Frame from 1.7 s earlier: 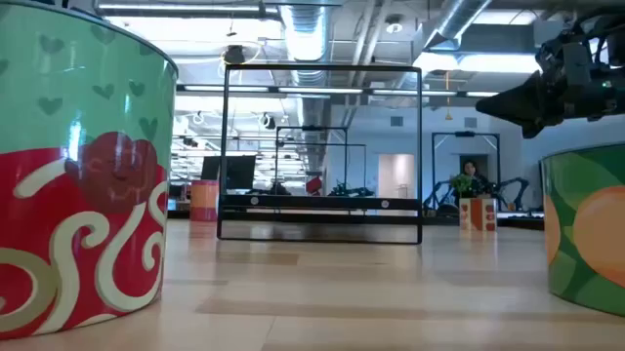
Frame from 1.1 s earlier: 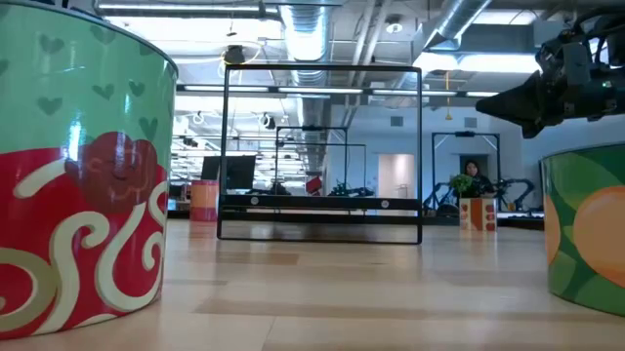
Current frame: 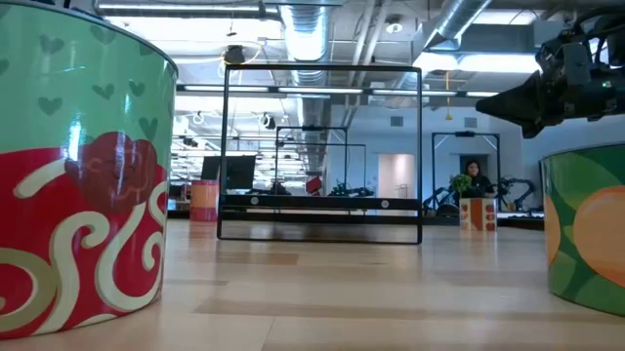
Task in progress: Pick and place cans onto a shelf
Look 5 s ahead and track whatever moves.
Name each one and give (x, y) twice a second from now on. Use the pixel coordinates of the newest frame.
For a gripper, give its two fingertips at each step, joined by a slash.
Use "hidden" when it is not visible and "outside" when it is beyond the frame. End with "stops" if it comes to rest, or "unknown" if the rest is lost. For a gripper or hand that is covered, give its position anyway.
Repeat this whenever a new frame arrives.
pink and orange can: (204, 201) (204, 201) (204, 201) (204, 201) (204, 201) (203, 201) (213, 184) (242, 178) (276, 176) (291, 175) (294, 176)
robot's left gripper: (170, 84)/(170, 84) (175, 58)/(175, 58) (211, 126)/(211, 126) (220, 160)/(220, 160) (213, 173)/(218, 175) (211, 180)/(213, 181) (214, 169)/(214, 169) (270, 108)/(270, 108) (293, 143)/(293, 143) (296, 150)/(296, 150) (296, 152)/(296, 152)

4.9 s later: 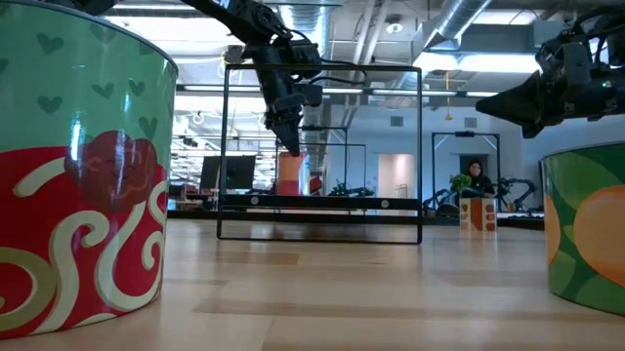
robot's left gripper: (296, 150)/(296, 150) (297, 156)/(297, 156) (294, 157)/(295, 157) (301, 136)/(302, 135) (326, 96)/(326, 96) (293, 64)/(293, 63) (233, 69)/(233, 68) (201, 76)/(201, 76) (199, 76)/(199, 76) (199, 79)/(199, 79) (199, 82)/(199, 82)
robot's right gripper: (478, 108)/(477, 110) (478, 108)/(477, 110) (478, 108)/(477, 110) (478, 108)/(477, 110) (478, 108)/(477, 110) (478, 108)/(477, 110) (478, 108)/(477, 110) (478, 104)/(477, 106) (483, 117)/(482, 118) (574, 176)/(572, 178) (620, 223)/(615, 219)

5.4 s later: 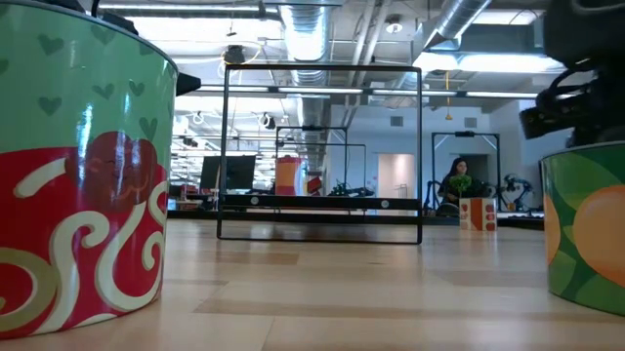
short teal can: hidden (479, 156) (401, 167) (322, 177) (287, 184) (281, 188) stops
robot's left gripper: (199, 82)/(199, 82) (199, 86)/(199, 86) (200, 88)/(199, 88) (200, 89)/(200, 89) (200, 90)/(200, 90) (200, 92)/(200, 92) stops
robot's right gripper: (601, 234)/(599, 231) (480, 149)/(479, 149) (368, 140)/(368, 140) (304, 172)/(303, 172) (293, 184)/(293, 184) (283, 181)/(282, 180) (295, 186)/(294, 184) (297, 170)/(296, 167) (346, 101)/(345, 101) (393, 107)/(393, 107) (427, 109)/(427, 109)

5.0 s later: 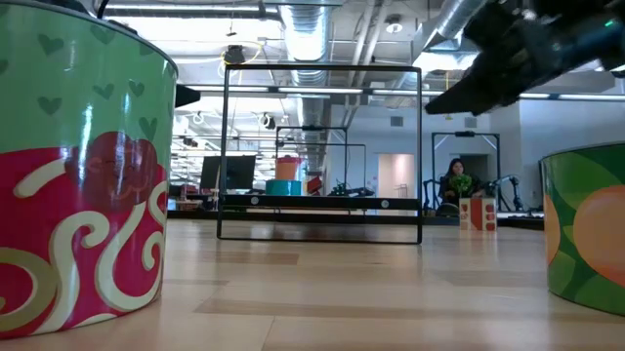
green peach can: (602, 229) (602, 229) (600, 229) (591, 212) (570, 148) (474, 148) (376, 155) (309, 162) (286, 167) (283, 172) (279, 176)
robot's left gripper: (199, 95)/(199, 95) (199, 99)/(199, 99) (197, 114)/(197, 114) stops
robot's right gripper: (427, 109)/(427, 109) (520, 68)/(518, 69) outside outside (605, 114)/(603, 114) (462, 120)/(462, 120) (376, 146)/(375, 146) (309, 147)/(309, 147) (287, 161)/(287, 161) (282, 159)/(281, 159) (283, 160)/(280, 159)

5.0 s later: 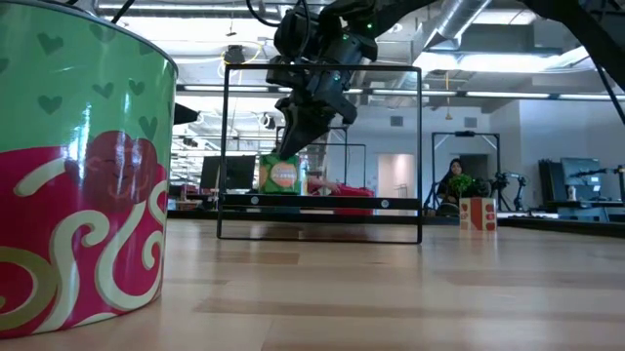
tall carrots can: hidden hidden hidden hidden hidden hidden hidden (189, 141) (247, 116) (272, 144) (268, 155)
robot's left gripper: (197, 116)/(197, 116) (197, 116)/(197, 116) (196, 118)/(196, 118) (202, 88)/(202, 88) (165, 115)/(165, 115) (142, 136)/(139, 134) (140, 162)/(138, 164) (167, 120)/(167, 120) (231, 75)/(231, 75) (260, 104)/(260, 104) (260, 117)/(260, 117)
robot's right gripper: (283, 160)/(280, 159) (287, 126)/(284, 125) (347, 79)/(347, 79) (421, 79)/(421, 79) (444, 108)/(444, 108) stops

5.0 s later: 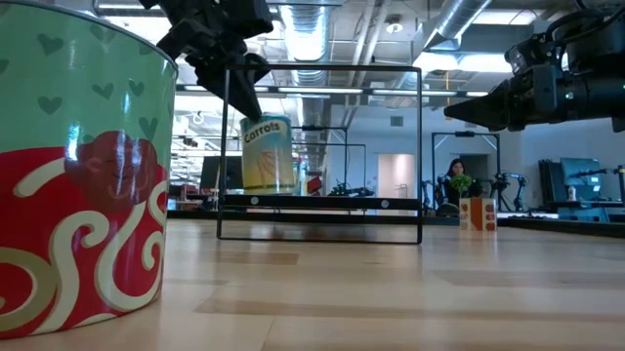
white and red can: (478, 214) (478, 214) (478, 214) (478, 214) (478, 214) (478, 214) (478, 214) (476, 213) (457, 204) (417, 186) (377, 167)
robot's left gripper: (260, 117)/(260, 117) (267, 109)/(266, 109) (272, 107)/(272, 107) (266, 64)/(266, 64) (237, 95)/(237, 95) (216, 106)/(216, 106) (216, 109)/(216, 109) (216, 114)/(216, 114) (215, 119)/(215, 119) (214, 124)/(214, 124) (215, 126)/(215, 126)
robot's right gripper: (446, 111)/(446, 111) (446, 111)/(446, 111) (446, 111)/(446, 111) (446, 111)/(446, 111) (440, 119)/(440, 119) (468, 141)/(468, 141) (475, 188)/(482, 185) (468, 207)/(472, 204) (462, 186)/(462, 186) (450, 144)/(449, 144) (389, 140)/(389, 140)

